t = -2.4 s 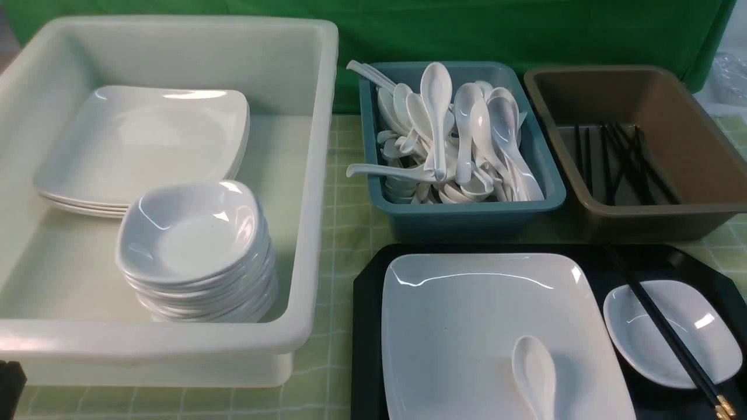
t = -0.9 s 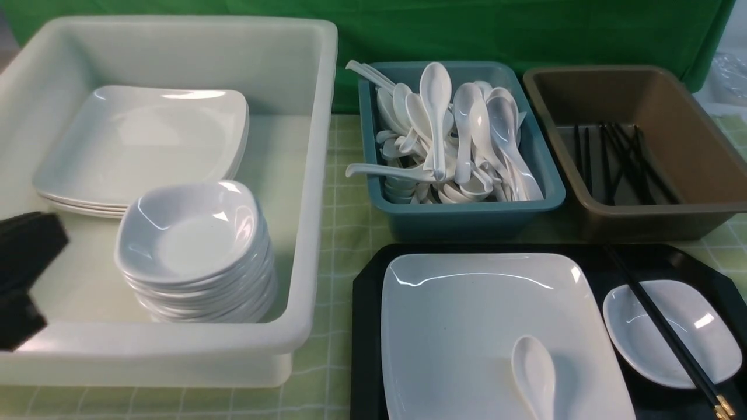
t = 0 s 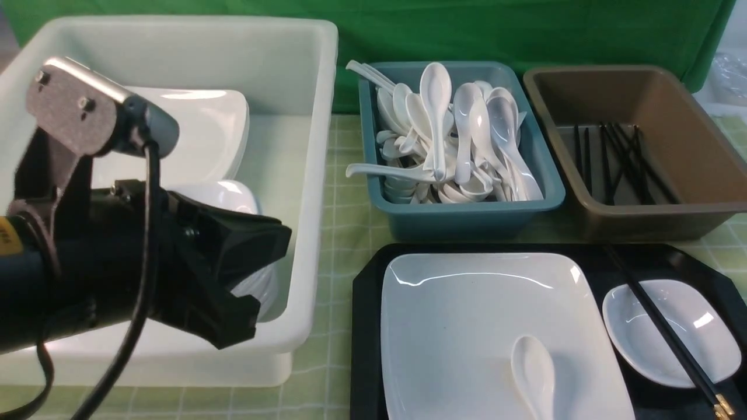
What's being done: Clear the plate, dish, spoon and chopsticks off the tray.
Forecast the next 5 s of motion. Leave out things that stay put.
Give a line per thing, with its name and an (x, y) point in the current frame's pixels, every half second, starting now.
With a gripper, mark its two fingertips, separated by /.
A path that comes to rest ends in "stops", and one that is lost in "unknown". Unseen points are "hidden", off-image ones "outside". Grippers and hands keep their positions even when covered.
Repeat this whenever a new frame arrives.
black chopsticks with gold ends: (670, 333) (672, 333) (675, 333) (662, 328) (657, 176) (635, 113) (602, 162) stops
white soup spoon: (536, 380) (536, 380) (536, 380) (536, 380) (536, 380) (536, 380) (536, 380) (527, 363) (486, 275) (452, 166) (436, 111)
robot's left gripper: (278, 233)/(280, 235) (278, 231)/(280, 232) (278, 232)/(280, 233) (278, 230)/(280, 231) (289, 193)/(291, 194) (297, 190)/(299, 192) (291, 209)/(293, 211) (292, 211)/(294, 213) (293, 213)/(295, 215) (284, 203)/(286, 205) (281, 204)/(283, 206)
robot's right gripper: outside (666, 345)/(695, 338) (664, 351)/(697, 347) (666, 358)/(676, 354) (623, 157)/(633, 157) (623, 113)/(654, 114) (617, 253)/(642, 249) outside/(560, 417) (519, 395)/(528, 391) (457, 94)/(468, 95) (503, 133)/(529, 126)

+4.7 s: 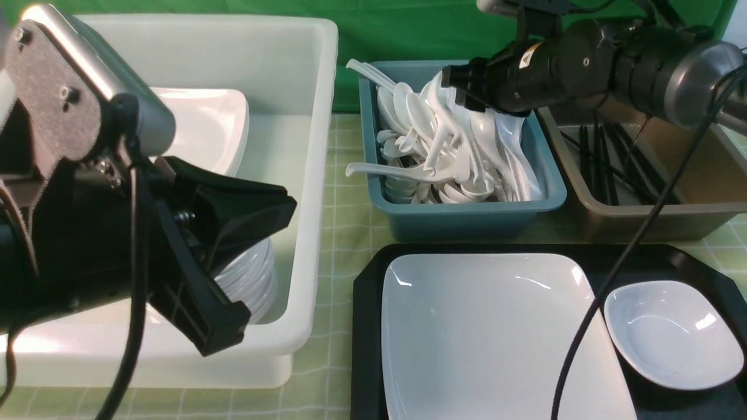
small white dish: (672, 334) (672, 334) (672, 334) (681, 326) (562, 297) (354, 256) (186, 225) stops
robot's left gripper: (283, 203)/(285, 205) (282, 206)/(284, 209) (282, 211)/(285, 213) (282, 215)/(284, 217) (178, 213)/(180, 215) outside outside (254, 394)/(255, 398) outside outside outside
robot's right gripper: (459, 95)/(485, 100) (601, 214)/(620, 203) (651, 397)/(675, 363) (647, 386)/(660, 366) (602, 241)/(607, 235) (196, 206)/(199, 198) (195, 277)/(215, 215) (502, 255)/(510, 244) outside outside outside

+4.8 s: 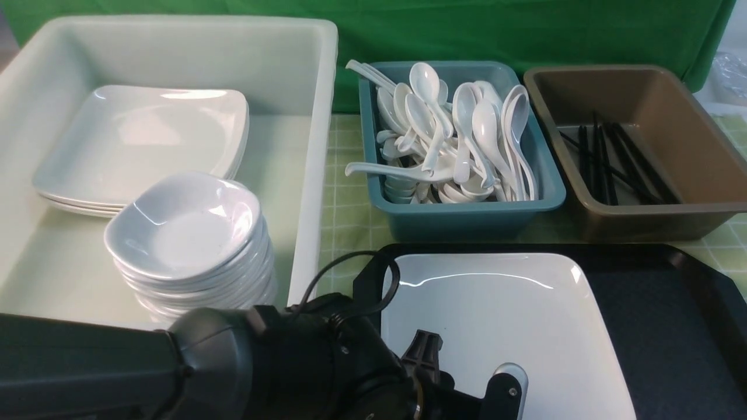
large white square plate: (502, 345) (501, 337) (514, 369) (400, 159) (281, 53) (152, 104) (134, 126) (139, 139) stops
robot's left gripper: outside outside outside (468, 279)/(468, 285) (189, 84)/(191, 87) (176, 120)/(178, 123) (181, 125)/(199, 149) (169, 69)/(217, 115) (193, 20)/(195, 22) (119, 203)/(120, 204) (142, 271)/(144, 272)

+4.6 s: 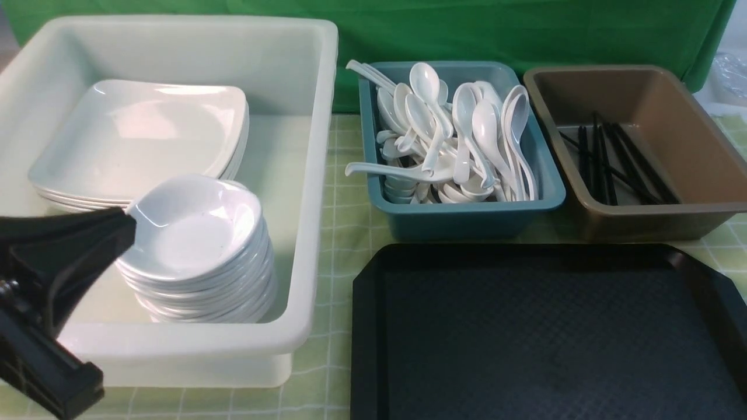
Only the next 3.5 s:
robot's left gripper: (126, 225)/(128, 226) (143, 273)/(144, 274) (143, 274)/(144, 275) (143, 273)/(144, 274) (143, 273)/(144, 274) outside outside outside

